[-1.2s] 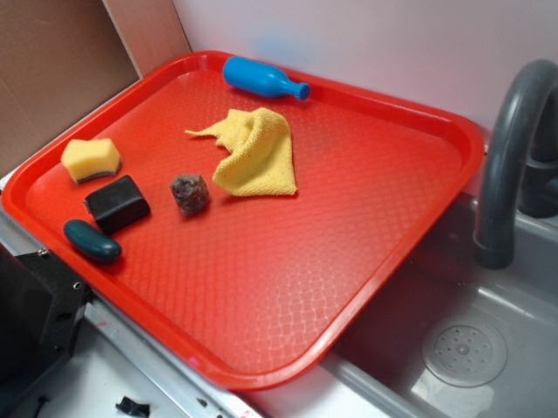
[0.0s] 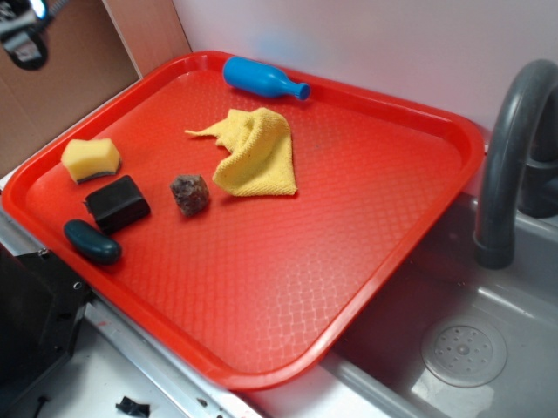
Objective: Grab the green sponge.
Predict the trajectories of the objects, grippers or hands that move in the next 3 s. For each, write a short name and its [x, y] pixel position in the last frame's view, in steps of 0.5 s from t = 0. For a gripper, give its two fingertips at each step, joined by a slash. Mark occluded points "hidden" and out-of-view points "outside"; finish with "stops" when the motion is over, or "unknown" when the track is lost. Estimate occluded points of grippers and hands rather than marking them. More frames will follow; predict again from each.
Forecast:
yellow sponge with green scouring pad: [91, 159] [91, 159] [91, 159] [91, 159] [78, 123] [62, 78] [52, 50]
robot's right gripper: [43, 14]/[48, 49] [82, 63]/[77, 102] [86, 115]/[79, 154] [105, 150]/[96, 188] [102, 158]/[98, 182] [63, 88]/[78, 105] [66, 47]/[84, 62]

